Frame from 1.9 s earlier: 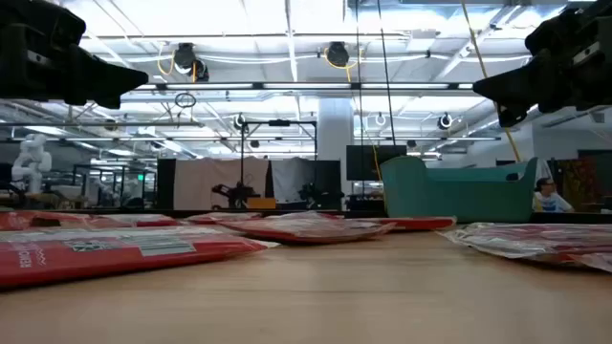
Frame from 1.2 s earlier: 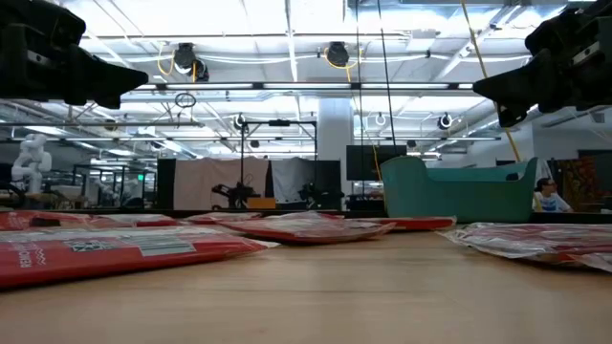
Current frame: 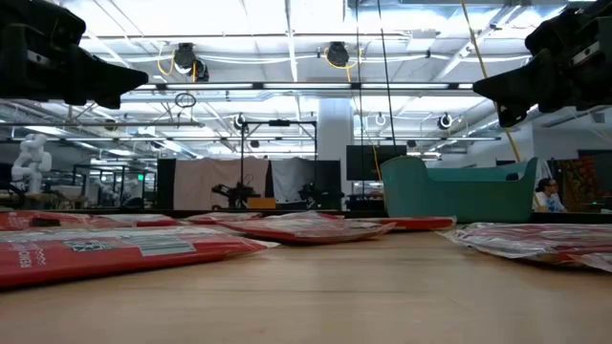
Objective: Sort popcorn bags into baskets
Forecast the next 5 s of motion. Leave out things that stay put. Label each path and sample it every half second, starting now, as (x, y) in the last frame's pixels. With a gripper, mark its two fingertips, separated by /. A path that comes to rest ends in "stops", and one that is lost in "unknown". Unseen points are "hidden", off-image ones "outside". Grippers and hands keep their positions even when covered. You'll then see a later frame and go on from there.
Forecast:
robot's left gripper: (147, 79)/(146, 79) (147, 79)/(146, 79) (147, 79)/(146, 79) (147, 79)/(146, 79) (147, 79)/(146, 79) (143, 22)/(141, 20) outside outside (195, 2)/outside (193, 104)/(200, 104) (174, 183)/(188, 191)
robot's right gripper: (478, 103)/(478, 103) (478, 103)/(478, 103) (478, 103)/(478, 103) (478, 103)/(478, 103) (478, 103)/(478, 103) (478, 103)/(478, 103) (478, 102)/(478, 102) (478, 98)/(478, 98) (477, 90)/(477, 90) (477, 93)/(477, 93) (469, 117)/(469, 117)

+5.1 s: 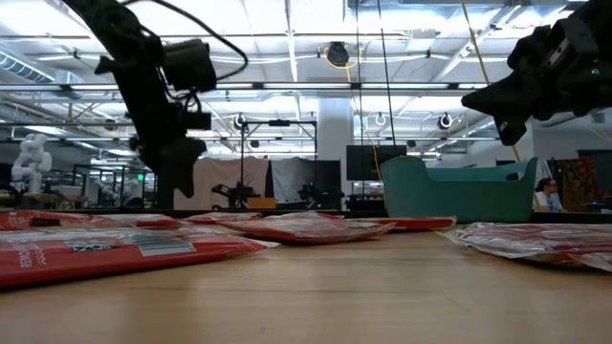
red popcorn bag: (225, 218) (225, 218) (231, 216) (249, 209) (267, 202) (290, 180) (297, 176) (299, 177) (301, 178) (295, 158) (295, 140)
robot's left gripper: (176, 191)/(191, 200) (189, 217)/(202, 225) (205, 222)/(212, 224) (217, 215)/(217, 215) (243, 176)/(243, 176) (264, 144)/(264, 144) (265, 142)/(265, 142) (267, 142)/(267, 142) (269, 142)/(270, 142) (265, 86)/(270, 75) (256, 107)/(257, 90)
robot's right gripper: (467, 115)/(467, 115) (462, 122)/(462, 122) (454, 113)/(454, 113) (442, 102)/(442, 102) (372, 99)/(374, 102) (323, 108)/(335, 129) (315, 124)/(329, 130) (314, 154)/(325, 141) (312, 172)/(313, 171) (312, 149)/(312, 149) (326, 131)/(325, 129)

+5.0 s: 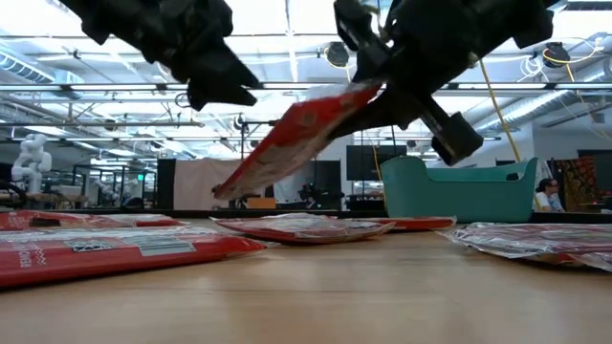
red popcorn bag: (295, 140) (296, 103) (293, 97) (290, 90) (286, 88) (260, 80) (269, 74) (280, 122) (296, 121) (326, 129) (346, 140)
robot's left gripper: (256, 107)/(257, 90) (264, 109)/(264, 83) (269, 95)/(257, 56) (264, 80)/(259, 65) (262, 78)/(261, 76) (230, 59)/(229, 57) (238, 56)/(237, 54) (250, 95)/(250, 93) (262, 106)/(262, 105) (295, 108)/(295, 107) (288, 139)/(291, 135)
robot's right gripper: (326, 131)/(325, 129) (323, 96)/(322, 93) (325, 81)/(324, 79) (317, 84)/(316, 82) (317, 87)/(313, 77) (349, 109)/(349, 94) (370, 75)/(379, 70) (341, 62)/(345, 71) (341, 92)/(343, 104) (350, 127)/(351, 131) (368, 139)/(368, 140)

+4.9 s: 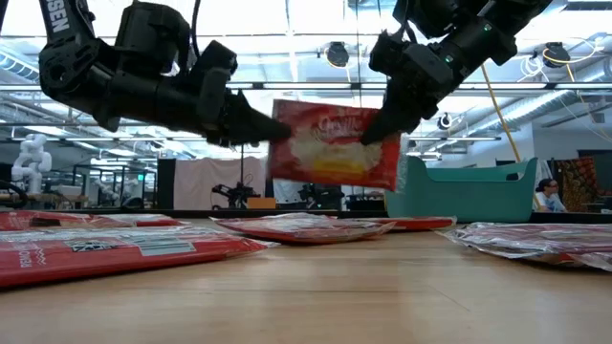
red popcorn bag: (337, 145) (384, 120) (414, 89) (429, 120) (444, 151) (456, 176) hidden hidden hidden hidden hidden
robot's left gripper: (290, 136)/(291, 134) (282, 145)/(291, 137) (279, 156)/(284, 151) (279, 153)/(282, 149) (279, 154)/(282, 149) (280, 153)/(281, 148) (280, 153)/(282, 147) (280, 152)/(284, 147) (250, 210)/(253, 204) (266, 195)/(273, 189) (260, 200)/(267, 190)
robot's right gripper: (363, 141)/(363, 141) (411, 110)/(411, 111) (435, 82)/(435, 82) (454, 127)/(454, 127) (457, 160)/(457, 160) (453, 165)/(453, 166) (456, 174)/(458, 173) (422, 133)/(426, 134) (396, 117)/(398, 121) (403, 129)/(399, 134) (390, 136)/(386, 141)

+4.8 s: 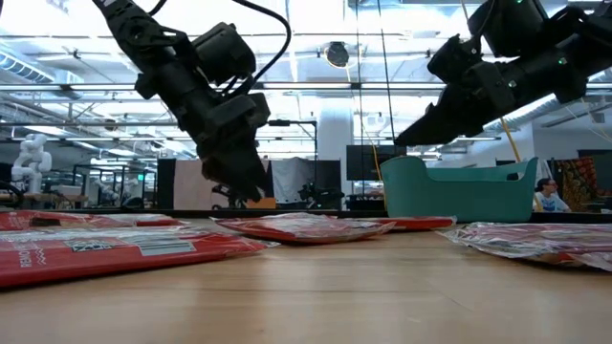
red popcorn bag: (305, 229) (307, 229) (306, 228) (292, 221) (284, 170) (281, 170) (282, 167) (298, 158) (335, 152) (351, 146) (333, 139)
robot's left gripper: (259, 201)/(267, 191) (263, 211)/(270, 201) (274, 234)/(282, 228) (278, 198)/(278, 198) (274, 120)/(274, 120) (272, 119)/(272, 119) (273, 118)/(273, 118) (275, 116)/(276, 113) (283, 111)/(287, 98) (324, 137)/(327, 130) (315, 142)/(315, 140)
robot's right gripper: (397, 137)/(394, 142) (381, 142)/(378, 147) (373, 132)/(369, 139) (366, 128)/(367, 139) (340, 117)/(345, 129) (326, 146)/(332, 158) (315, 188)/(319, 194) (329, 173)/(330, 173) (380, 141)/(380, 141) (394, 147)/(394, 148) (380, 140)/(380, 142)

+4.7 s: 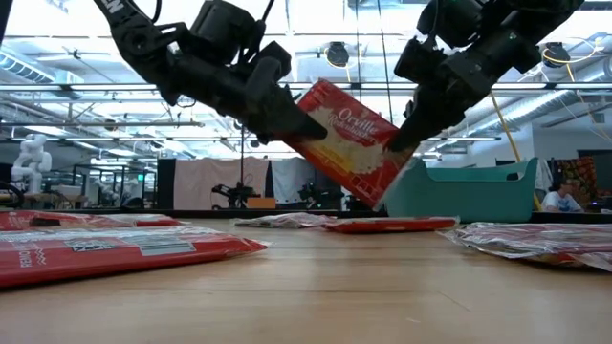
red popcorn bag: (350, 143) (321, 136) (293, 128) (276, 117) (287, 112) (319, 104) (384, 93) (421, 98) (432, 138) (441, 158) (446, 173)
robot's left gripper: (325, 138)/(325, 135) (303, 142)/(303, 141) (262, 134)/(262, 133) (257, 119)/(257, 118) (267, 110)/(267, 108) (274, 133)/(274, 129) (269, 146)/(274, 135) (268, 146)/(273, 139) (265, 155)/(270, 149) (263, 163)/(268, 156) (264, 161)/(267, 157)
robot's right gripper: (390, 146)/(389, 146) (378, 139)/(379, 142) (357, 116)/(360, 123) (329, 118)/(333, 125) (320, 106)/(322, 110) (339, 124)/(339, 124) (414, 86)/(414, 86) (442, 81)/(442, 81) (448, 123)/(448, 123) (449, 145)/(450, 145) (448, 161)/(451, 163)

